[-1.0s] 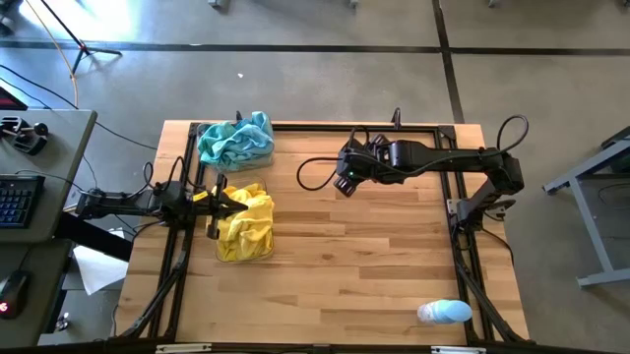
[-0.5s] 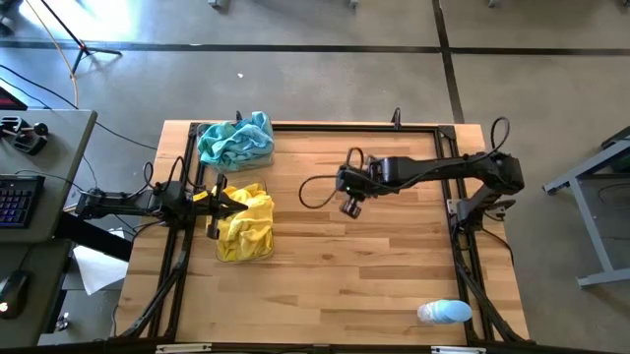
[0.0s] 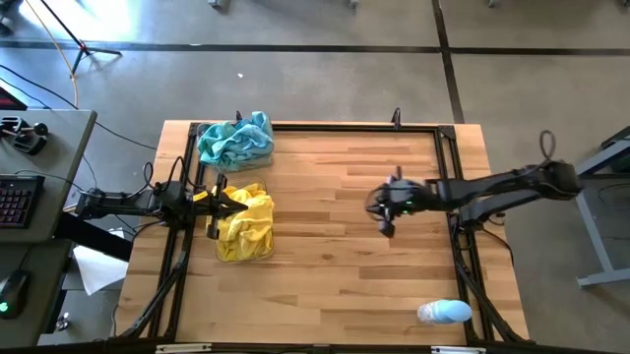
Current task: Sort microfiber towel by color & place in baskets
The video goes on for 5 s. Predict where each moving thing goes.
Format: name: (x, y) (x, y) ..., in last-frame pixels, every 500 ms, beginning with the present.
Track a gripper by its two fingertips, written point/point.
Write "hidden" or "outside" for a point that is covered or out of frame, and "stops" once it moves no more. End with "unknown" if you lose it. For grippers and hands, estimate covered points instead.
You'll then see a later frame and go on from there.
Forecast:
robot's right gripper: (365, 210)/(365, 210) (382, 213)/(382, 213) (394, 217)/(394, 217) (400, 212)/(400, 212) stops

